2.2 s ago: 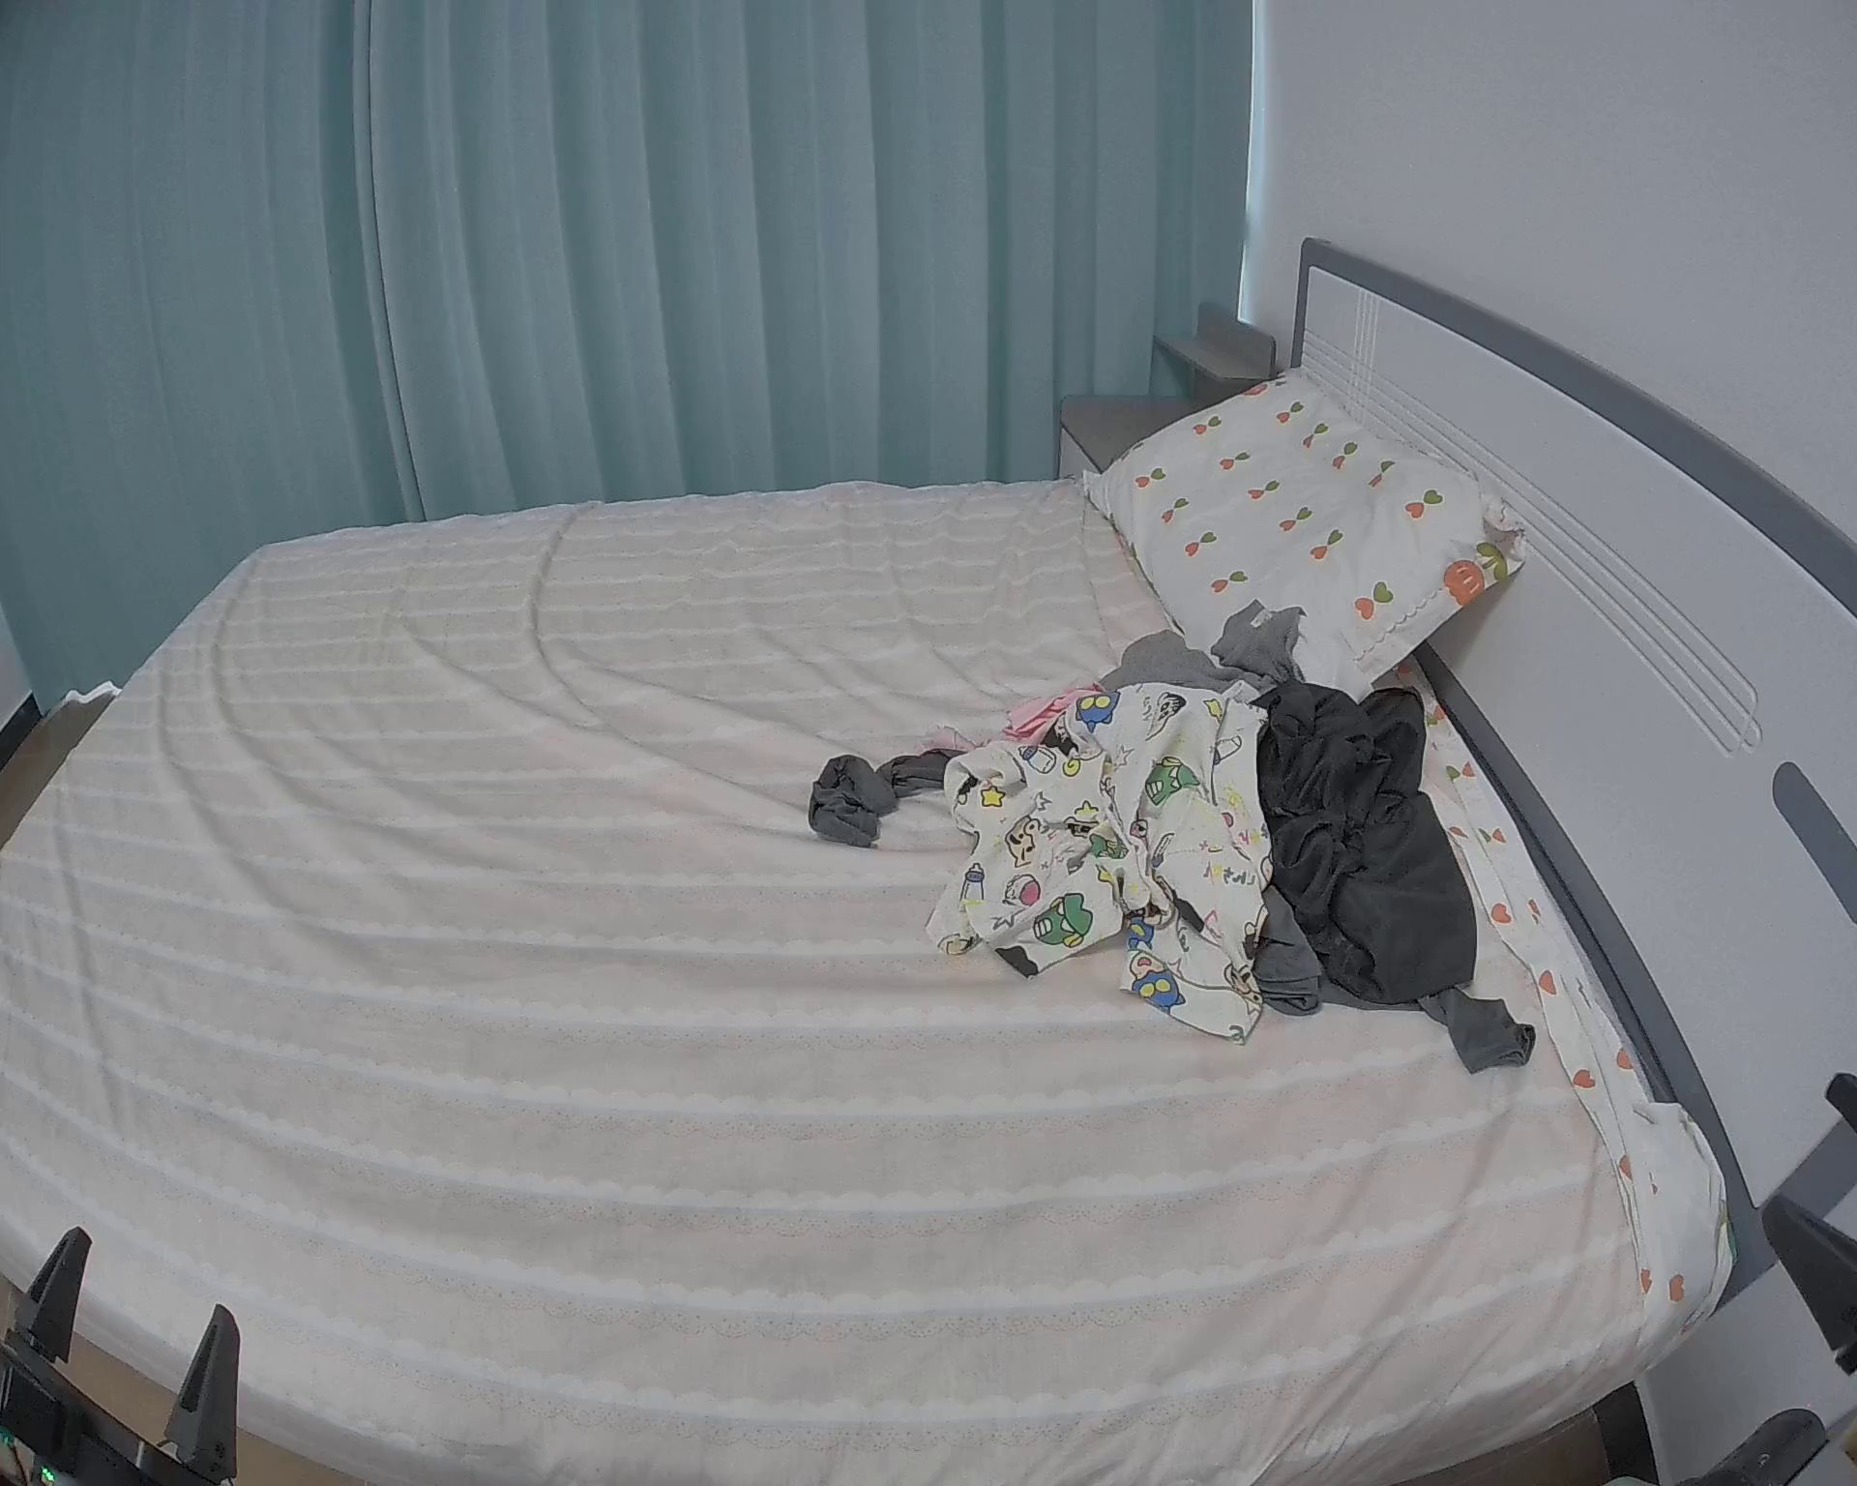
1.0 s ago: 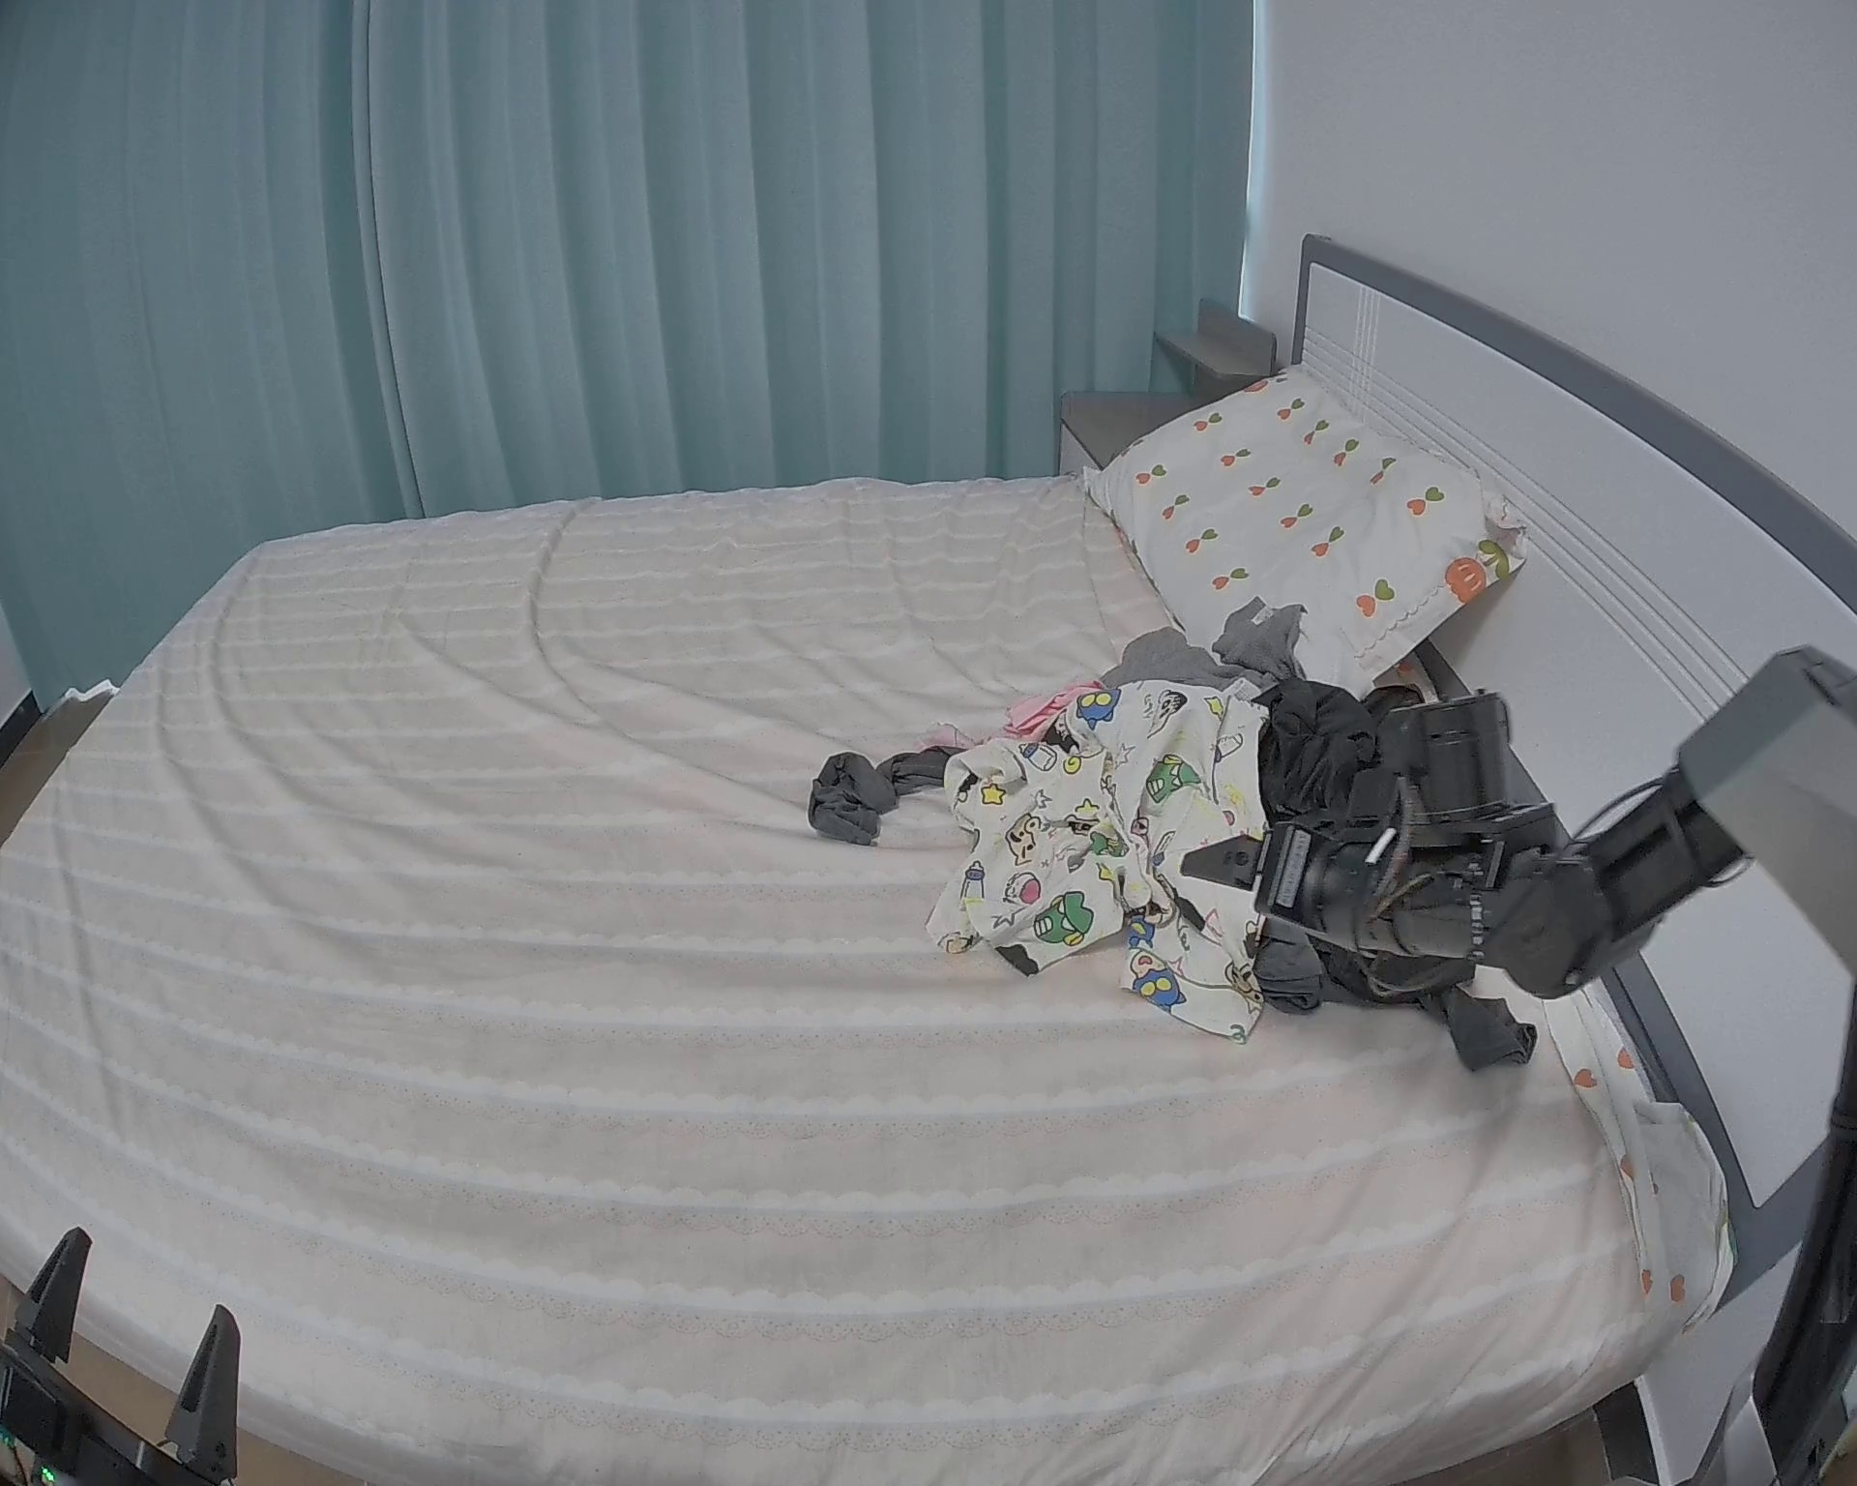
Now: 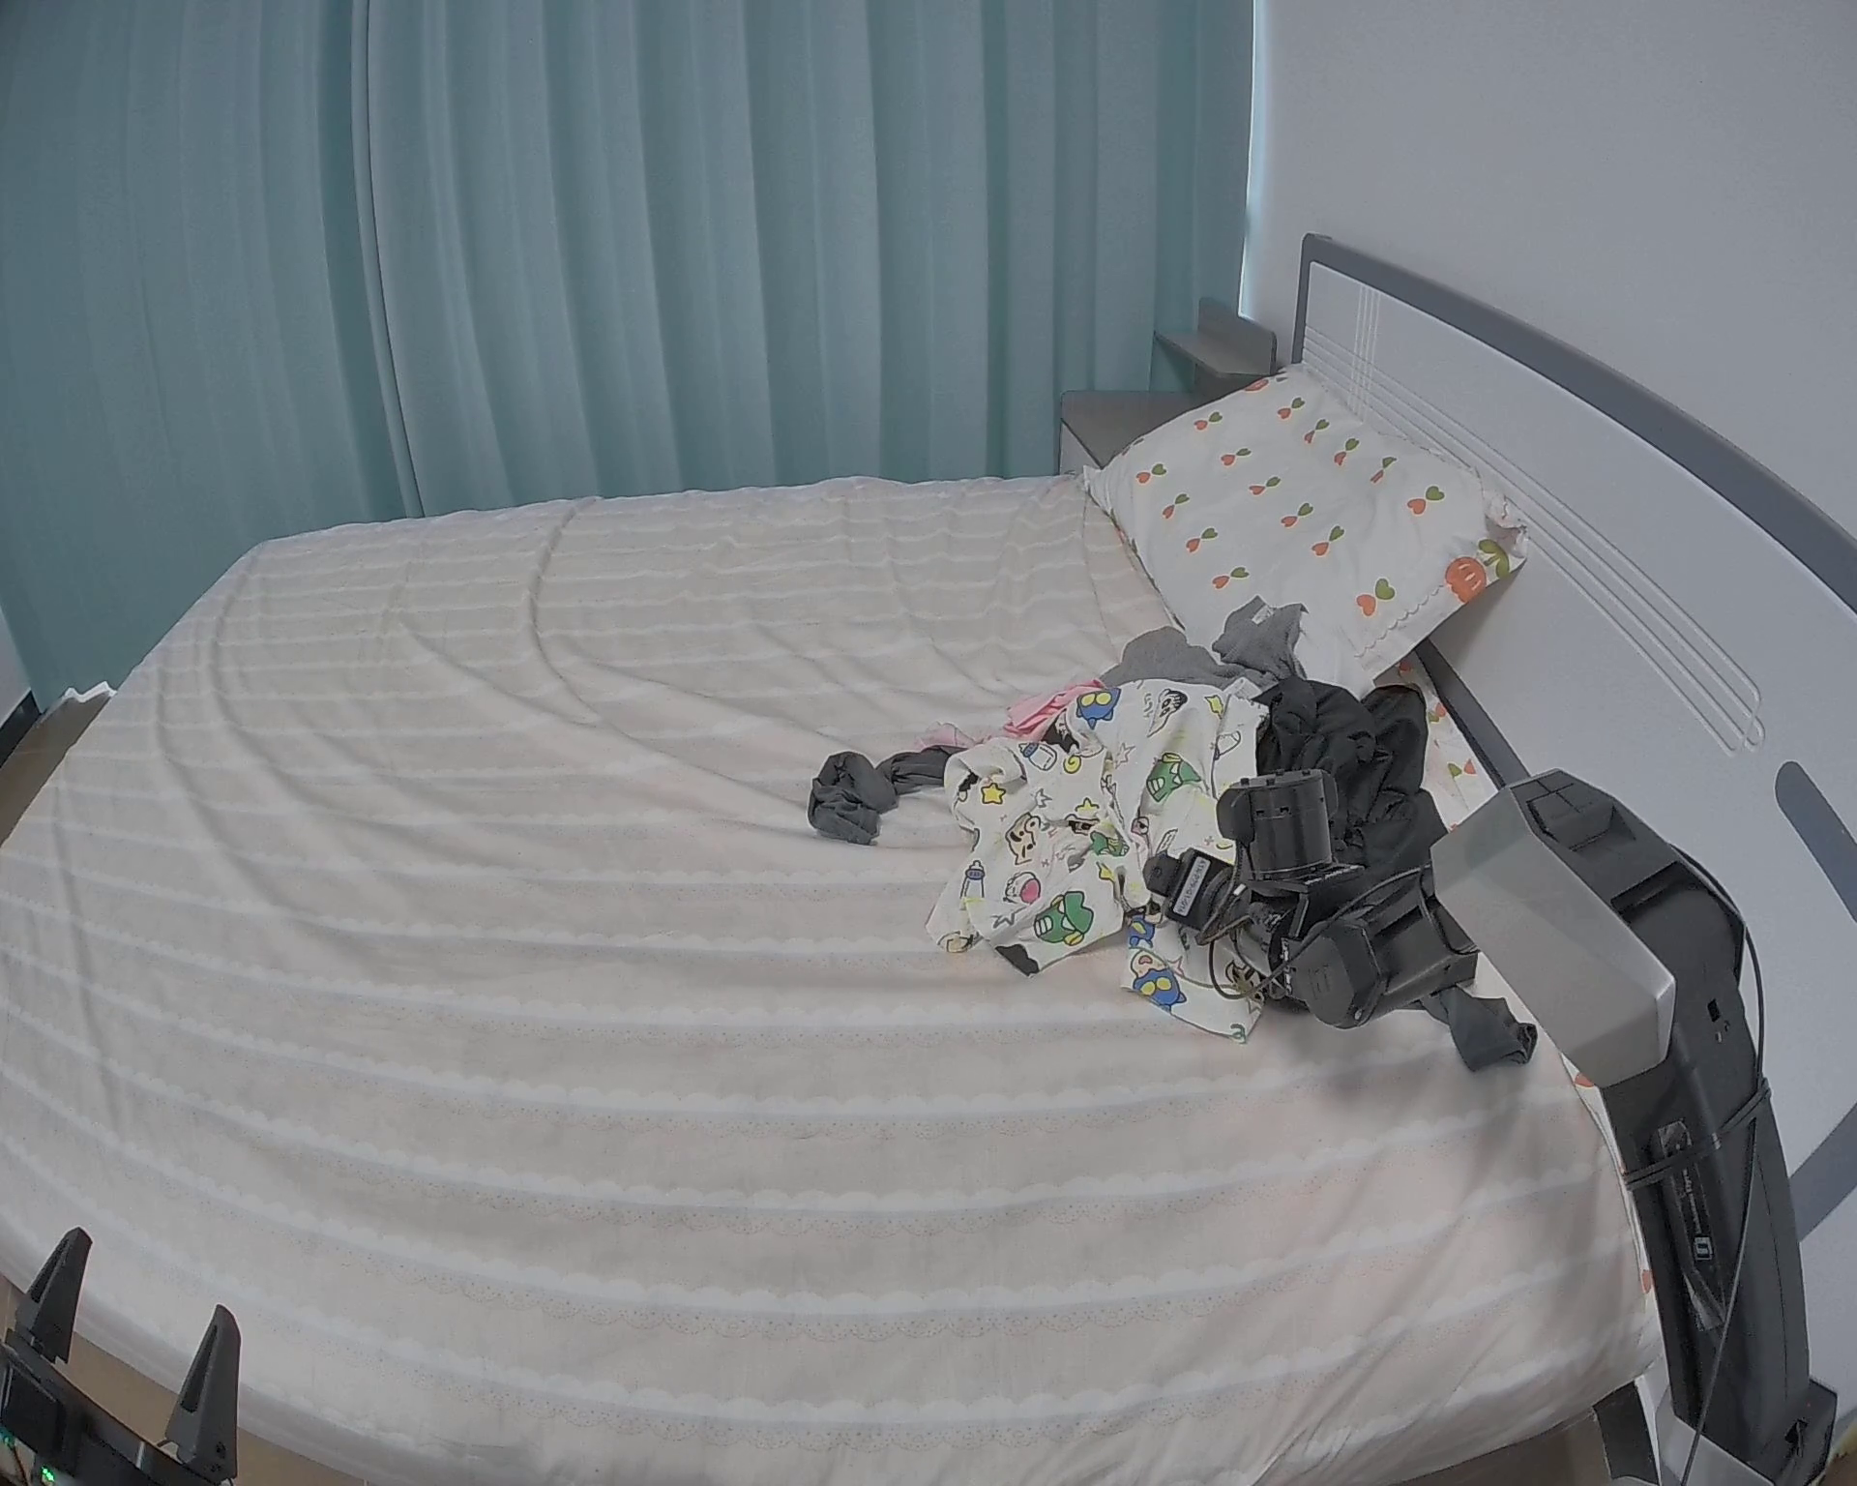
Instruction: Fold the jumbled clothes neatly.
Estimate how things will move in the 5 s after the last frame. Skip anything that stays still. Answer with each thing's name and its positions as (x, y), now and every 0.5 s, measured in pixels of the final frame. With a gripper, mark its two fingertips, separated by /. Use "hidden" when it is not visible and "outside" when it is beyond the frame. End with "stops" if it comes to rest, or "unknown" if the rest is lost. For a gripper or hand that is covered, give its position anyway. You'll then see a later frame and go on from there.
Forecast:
white cartoon-print pajama shirt: (1114, 845) (1113, 841) (1112, 850) (1122, 885) (1133, 917) stops
robot's right gripper: (1154, 866)/(1256, 910) (1136, 855)/(1233, 895) (1191, 926)/(1198, 928) (1213, 995)/(1220, 997) (1211, 987)/(1221, 991) (1174, 1010)/(1281, 1045) (1231, 1049)/(1335, 1080) (1220, 1069)/(1318, 1098) (1251, 1056)/(1256, 1057) (1283, 1032)/(1288, 1033) (1290, 956)/(1294, 957)

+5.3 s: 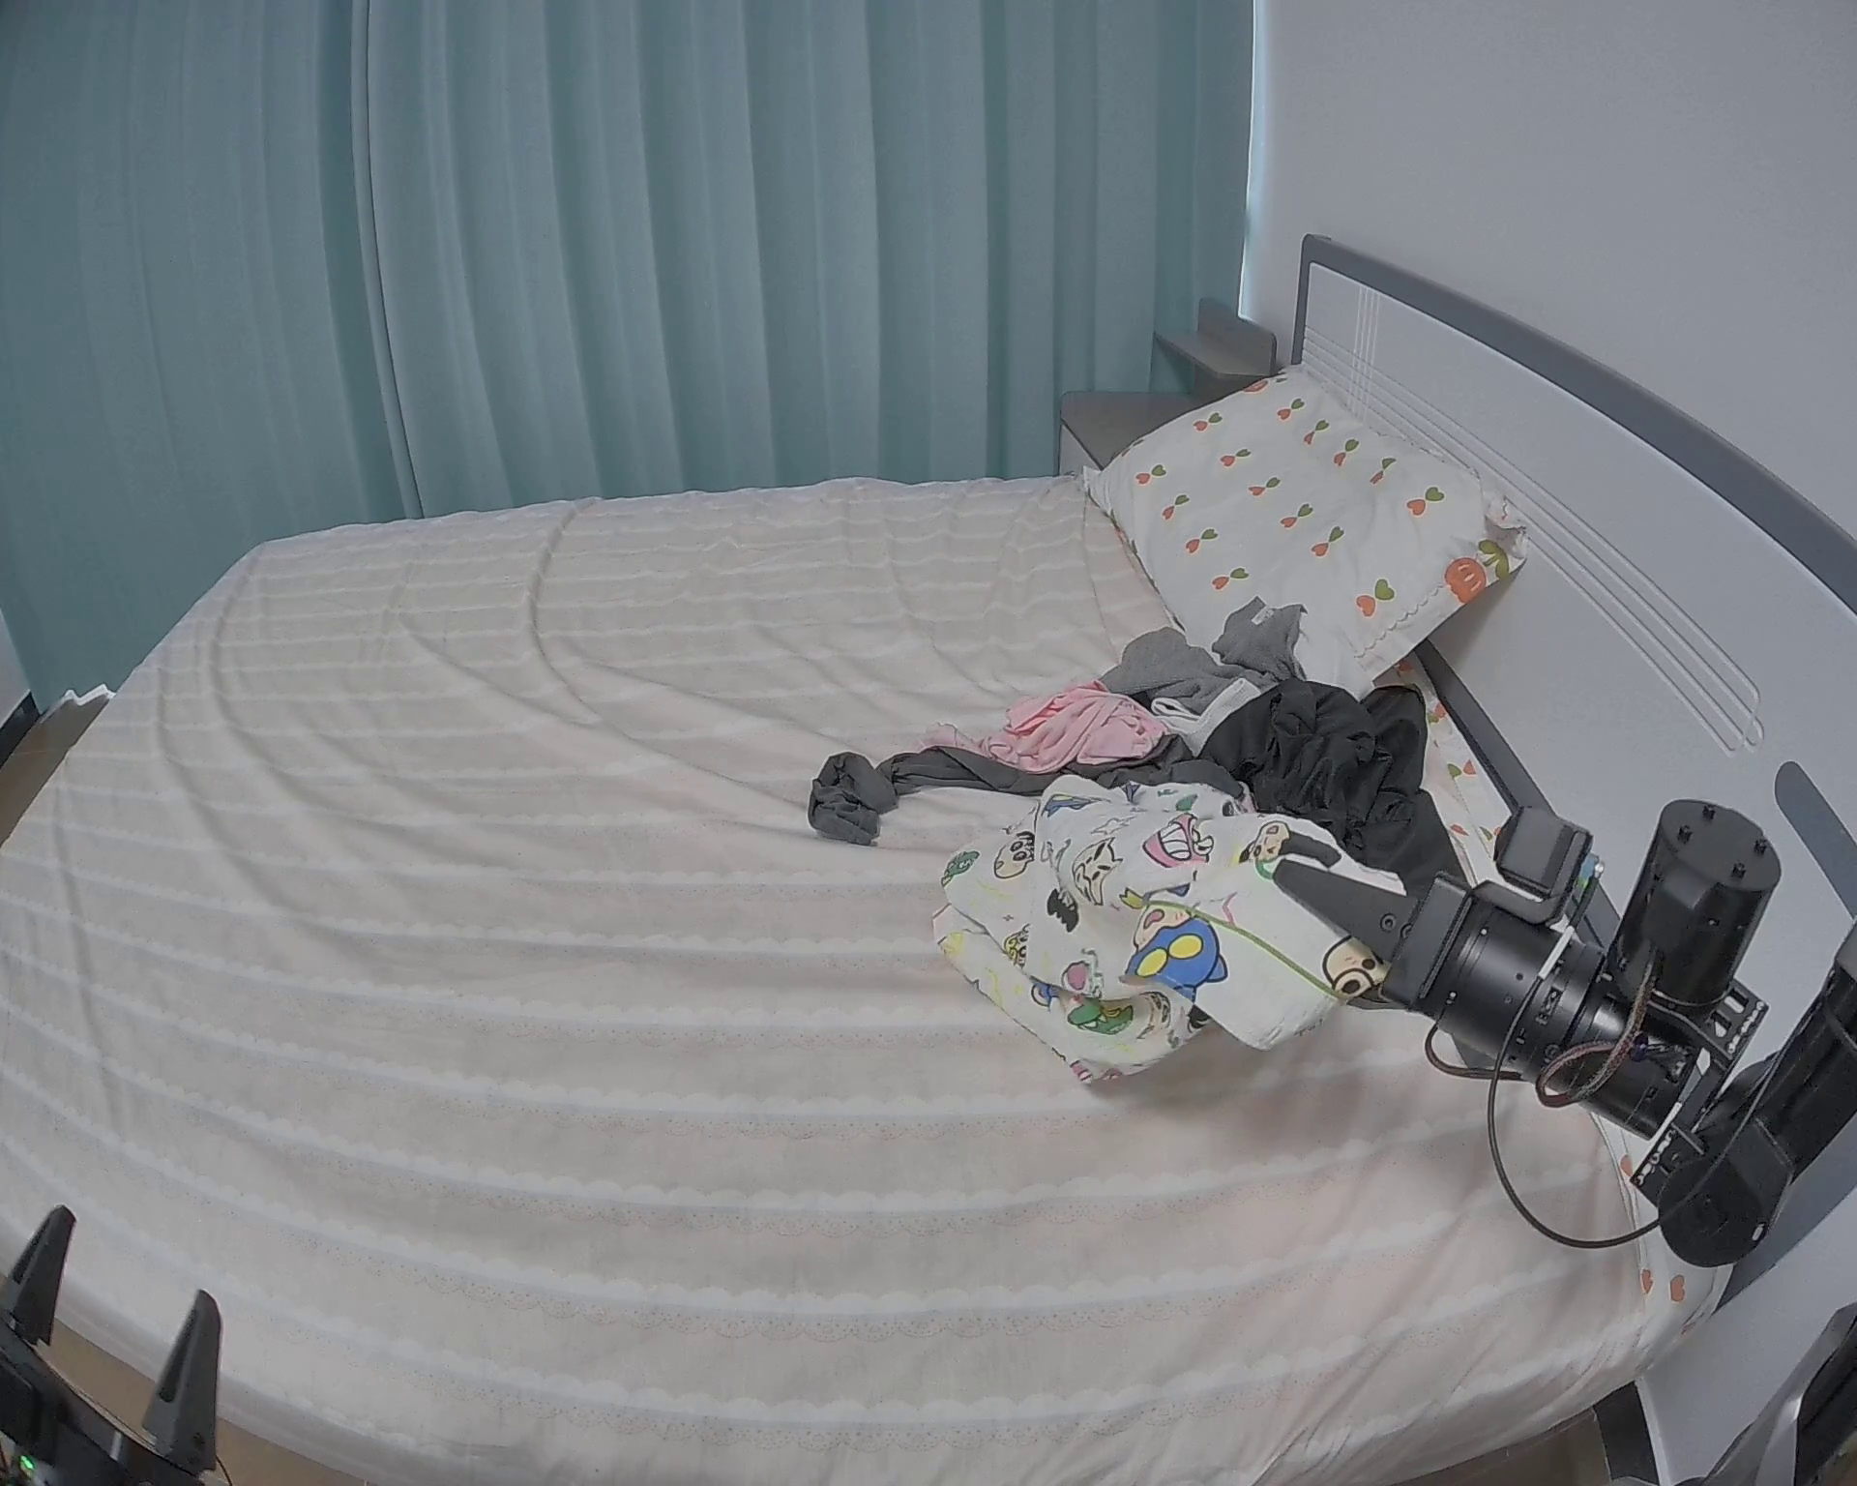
white cartoon-print pajama shirt: (1146, 917) (1177, 921) (1193, 906) (1140, 865) (1117, 868) (1091, 879) (1093, 884) (1095, 889) (1097, 894) (1105, 916) (1114, 938)
robot's left gripper: (59, 1200)/(187, 1280) (164, 1035)/(287, 1170) (563, 1100)/(694, 1213) (727, 1053)/(888, 1100) (824, 994)/(989, 1010) (829, 916)/(992, 907) (754, 991)/(911, 993) (784, 1047)/(931, 1062) (857, 1033)/(861, 1034) (813, 1017)/(818, 1017) (625, 849)/(630, 848)
robot's right gripper: (1286, 856)/(1289, 858) (1263, 681)/(1264, 685) (1221, 564)/(1222, 571) (1130, 486)/(1131, 496) (1096, 495)/(1097, 505) (1072, 505)/(1074, 515) (1092, 498)/(1093, 509) (1105, 489)/(1106, 500) (1120, 501)/(1120, 512) (1203, 526)/(1203, 536) (1327, 582)/(1328, 589)

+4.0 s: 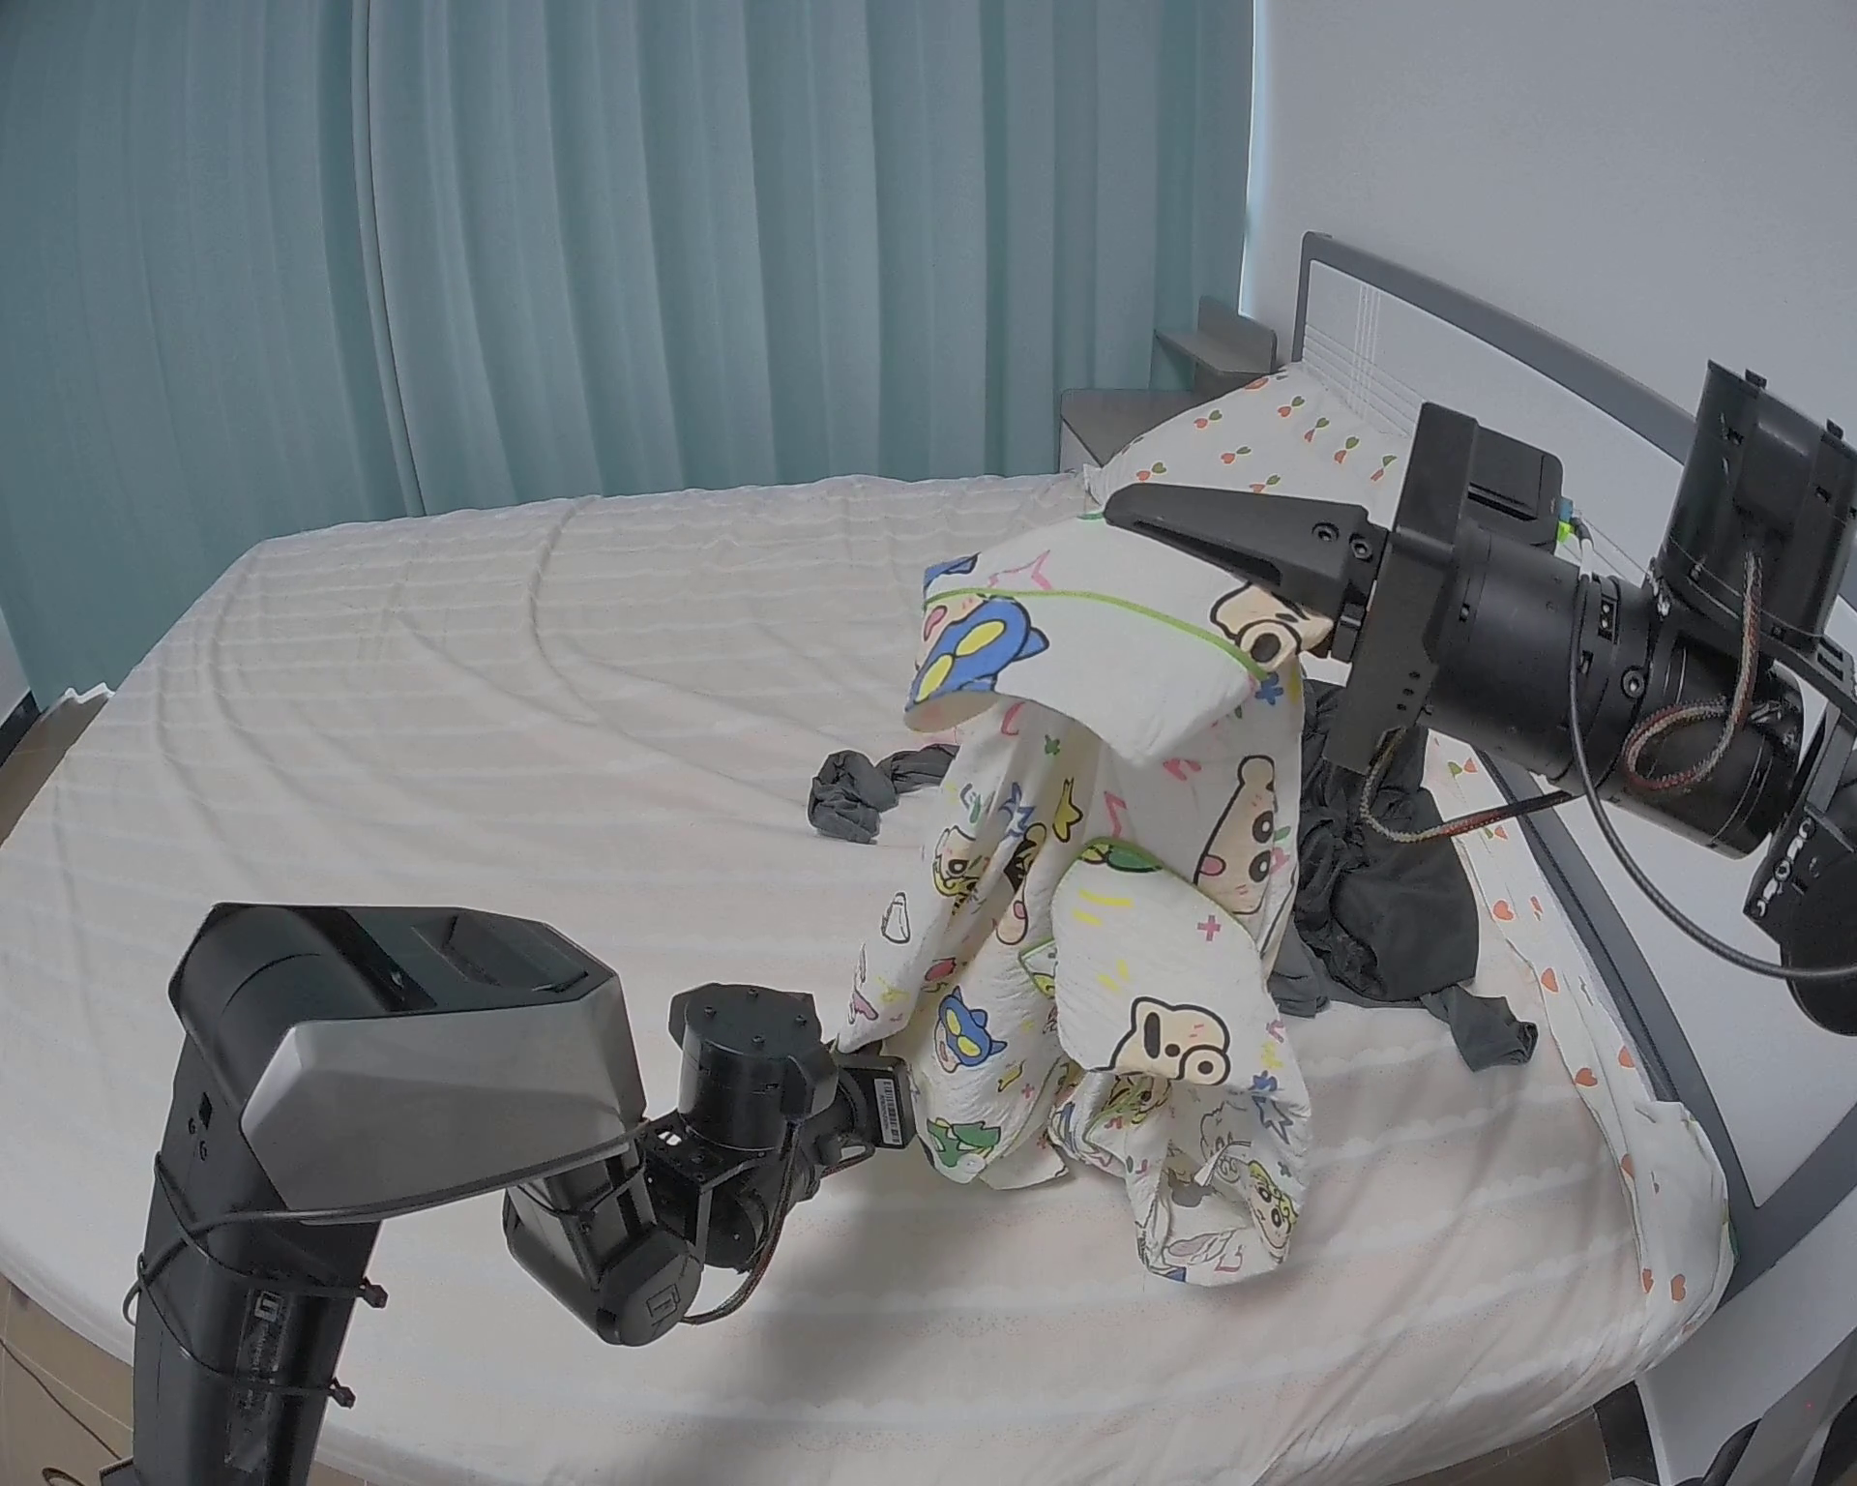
white cartoon-print pajama shirt: (1097, 894) (1105, 916) (1114, 938) (995, 807) (1021, 856) (1045, 903) (1042, 901) (1039, 900) (1033, 903) (1010, 914) (984, 917)
robot's left gripper: (857, 1033)/(861, 1034) (813, 1017)/(818, 1017) (625, 849)/(630, 848) (518, 596)/(525, 593) (541, 651)/(547, 648) (561, 736)/(567, 734) (570, 746)/(576, 744) (540, 744)/(546, 742) (509, 759)/(516, 758) (482, 760)/(488, 758) (443, 753)/(449, 751)
robot's right gripper: (1120, 501)/(1120, 512) (1203, 526)/(1203, 536) (1327, 582)/(1328, 589) (1383, 463)/(1385, 471) (1385, 500)/(1388, 506) (1398, 545)/(1400, 551) (1388, 552)/(1390, 558) (1381, 546)/(1383, 552) (1341, 545)/(1343, 551) (1270, 560)/(1273, 565) (1241, 538)/(1244, 543)

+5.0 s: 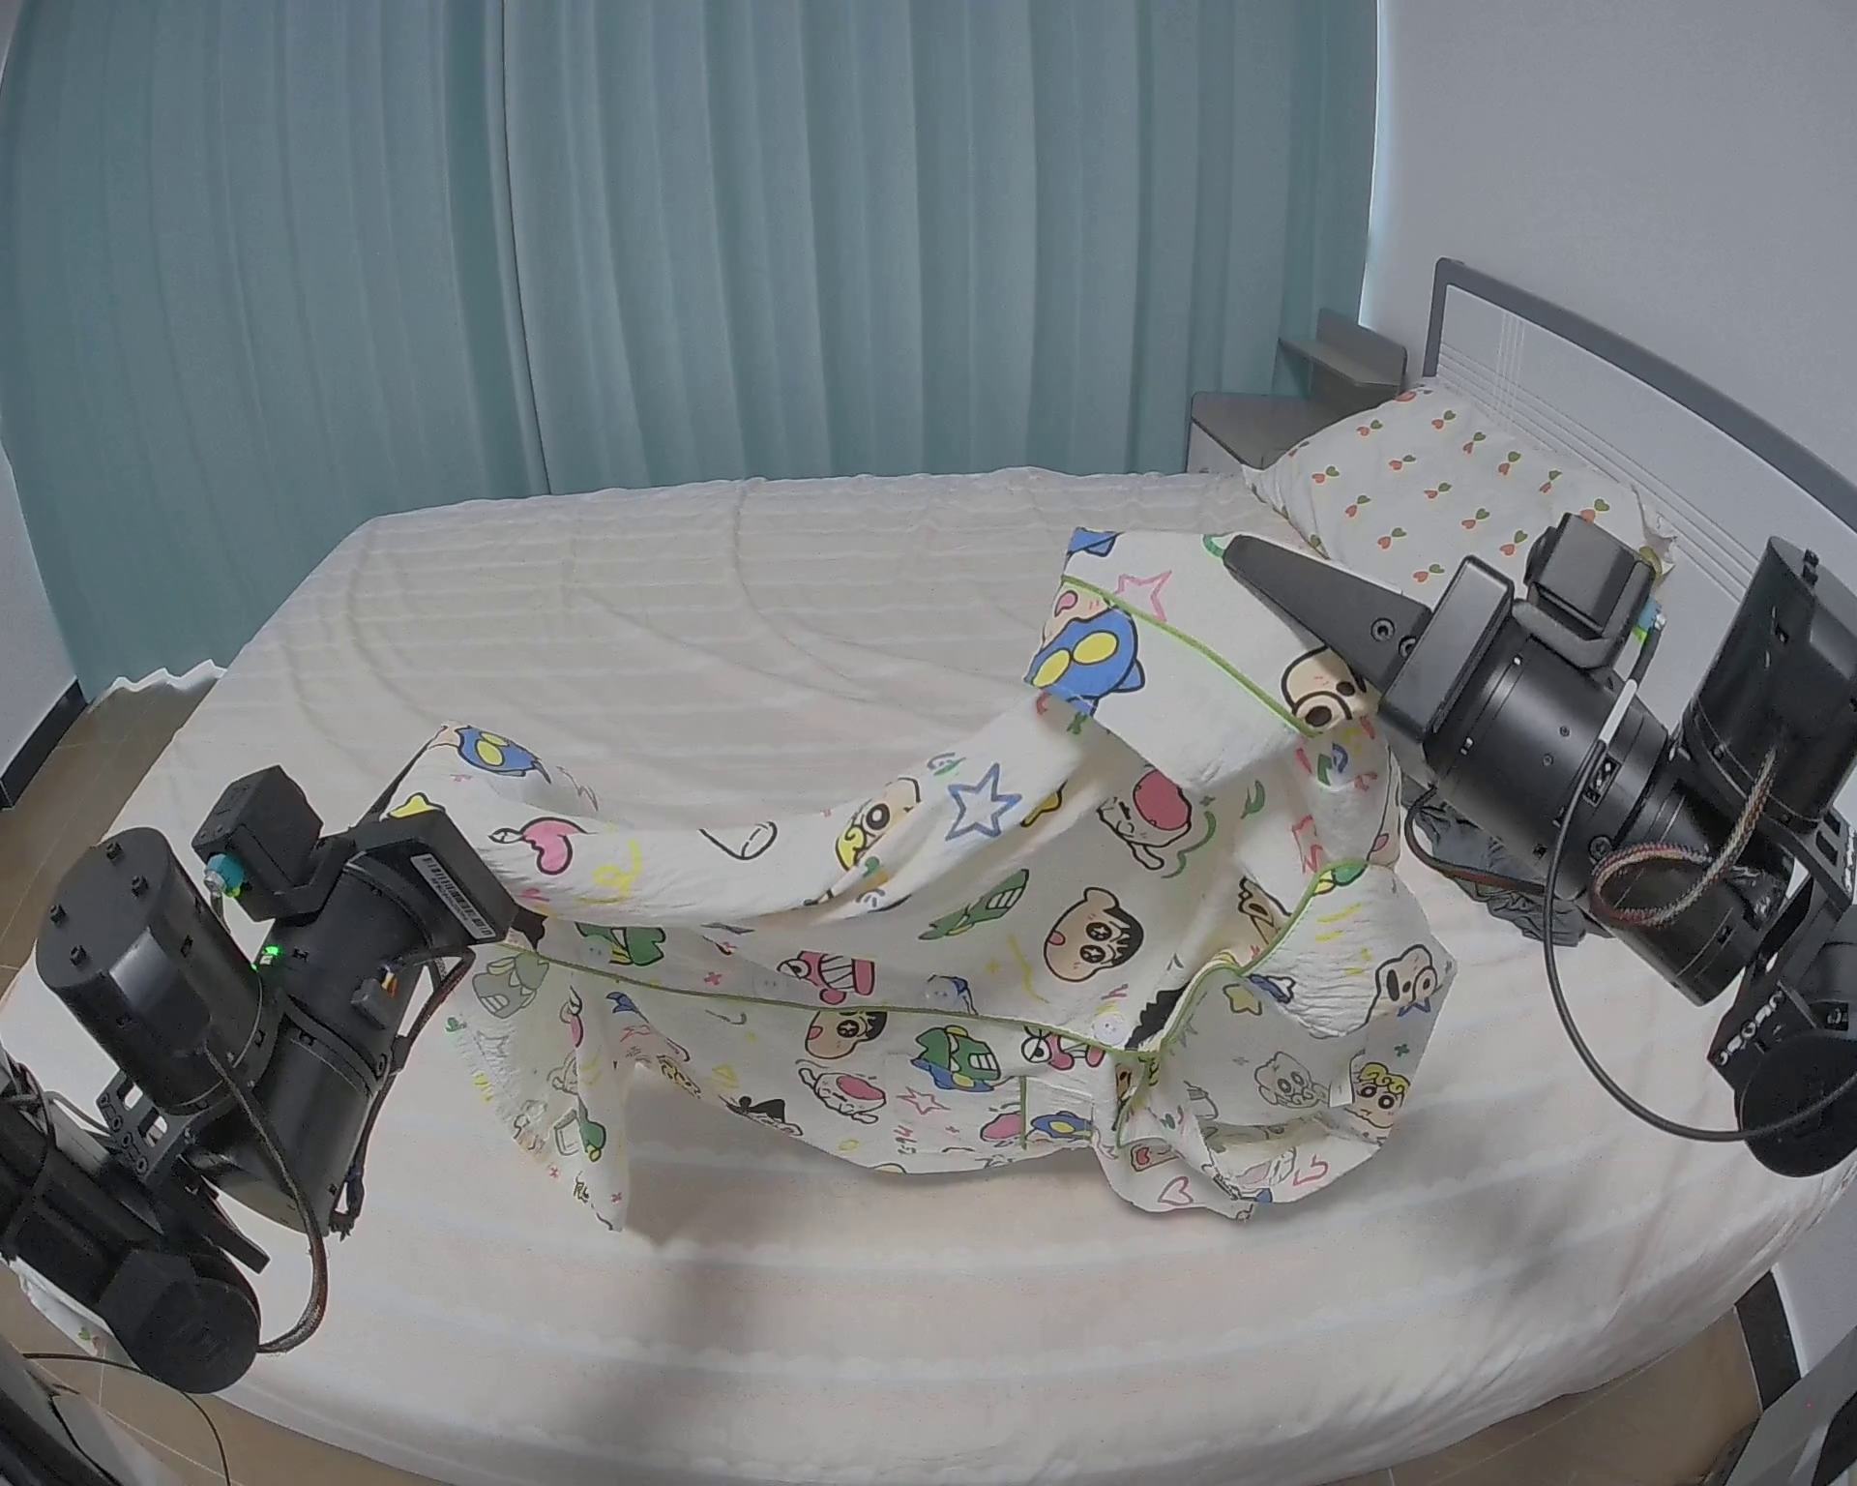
white cartoon-print pajama shirt: (984, 917) (979, 922) (975, 926) (972, 937) (986, 983) (1011, 1038) (1020, 1048) (1030, 1059) (1013, 1091) (984, 1126) (973, 1155)
robot's left gripper: (443, 753)/(449, 751) (420, 767)/(426, 765) (411, 795)/(417, 794) (361, 824)/(367, 822) (327, 839)/(332, 838) (366, 882)/(372, 880) (486, 960)/(492, 960) (548, 896)/(554, 895) (607, 877)/(613, 876) (653, 915)/(658, 914) (614, 928)/(667, 920)
robot's right gripper: (1241, 538)/(1244, 543) (1249, 531)/(1252, 536) (1292, 560)/(1294, 566) (1371, 592)/(1372, 598) (1504, 602)/(1501, 608) (1484, 608)/(1482, 614) (1329, 654)/(1333, 658) (1283, 621)/(1287, 625) (1244, 643)/(1249, 647) (1207, 732)/(1212, 735) (1171, 778)/(1194, 791)

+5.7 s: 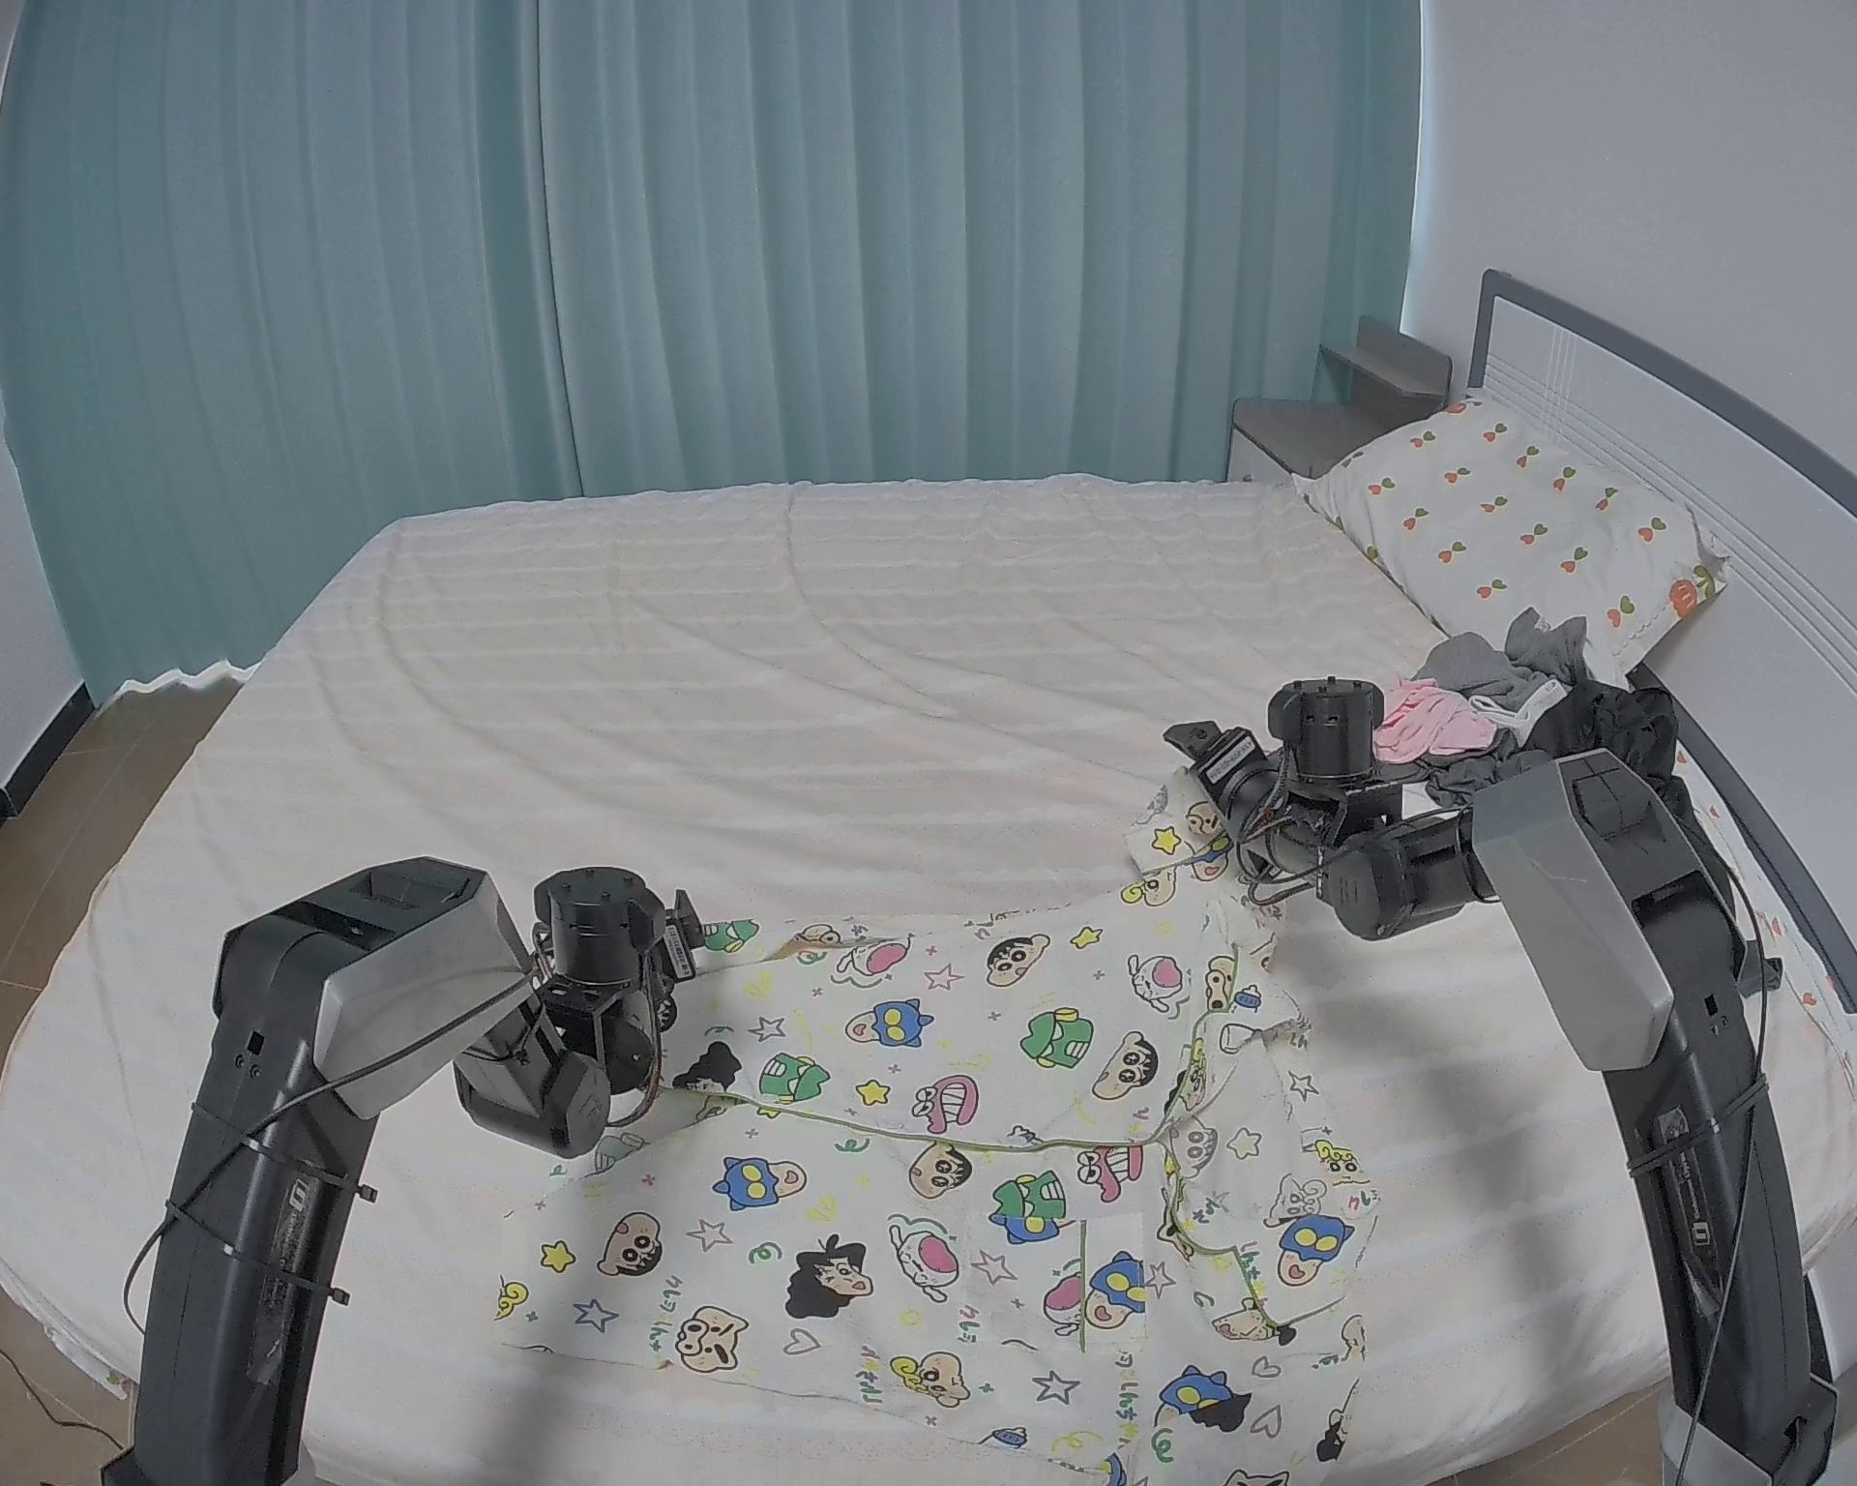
white cartoon-print pajama shirt: (969, 1161) (969, 1167) (969, 1167) (969, 1167) (969, 1167) (969, 1167) (974, 1167) (1001, 1167) (1028, 1167) stops
robot's left gripper: (557, 932)/(666, 901) (510, 922)/(621, 883) (492, 944)/(598, 882) (509, 1035)/(578, 923) (501, 1042)/(568, 926) (497, 1041)/(565, 924) (500, 1042)/(570, 926) (495, 1050)/(566, 936) (509, 1066)/(584, 955) (531, 1099)/(609, 994) (535, 1104)/(613, 999)
robot's right gripper: (1190, 738)/(1243, 830) (1243, 749)/(1290, 846) (1292, 860)/(1365, 937) (1323, 1116)/(1413, 1134) (1291, 1155)/(1384, 1163) (1331, 1177)/(1339, 1178) (1369, 1145)/(1373, 1146) (1458, 1144)/(1462, 1145) (1474, 1140)/(1485, 1142) (1403, 1079)/(1499, 1095) (1355, 1052)/(1445, 1052)

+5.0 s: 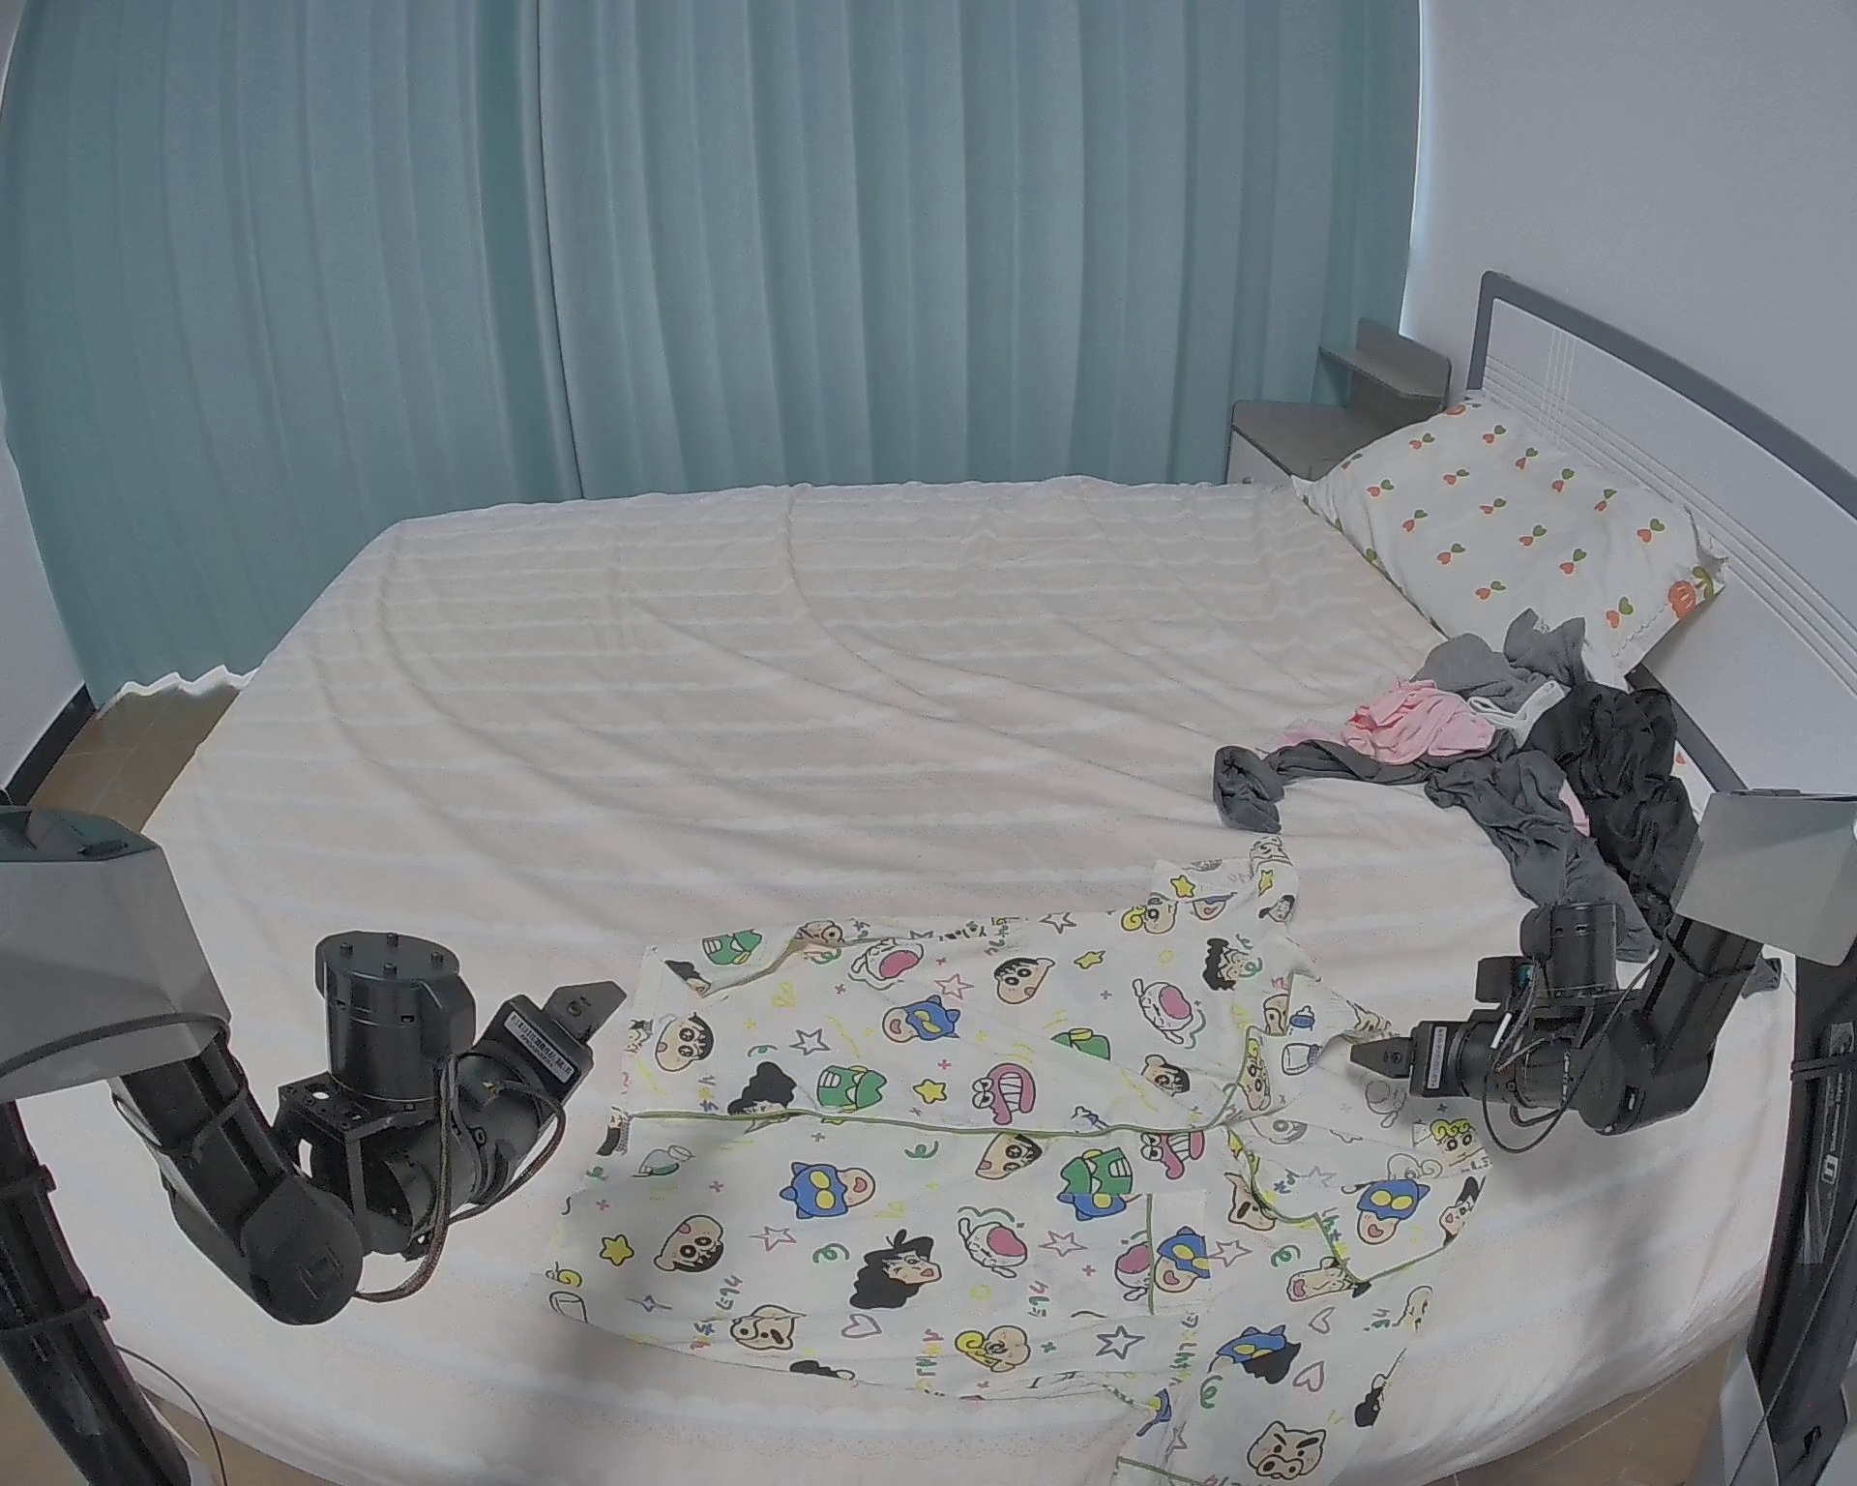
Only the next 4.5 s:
robot's left gripper: (535, 1104)/(613, 999) (536, 1104)/(613, 999) (535, 1104)/(613, 999) (534, 1085)/(609, 979) (554, 1044)/(632, 941) (639, 996)/(730, 917) (650, 1001)/(741, 936) (678, 974)/(751, 922) (677, 908)/(680, 905) (638, 850)/(642, 847)
robot's right gripper: (1355, 1052)/(1445, 1052) (1333, 1023)/(1405, 1023) (1372, 1016)/(1376, 1016) (1405, 993)/(1409, 993) (1360, 990)/(1449, 1005) (1348, 981)/(1431, 1008) stops

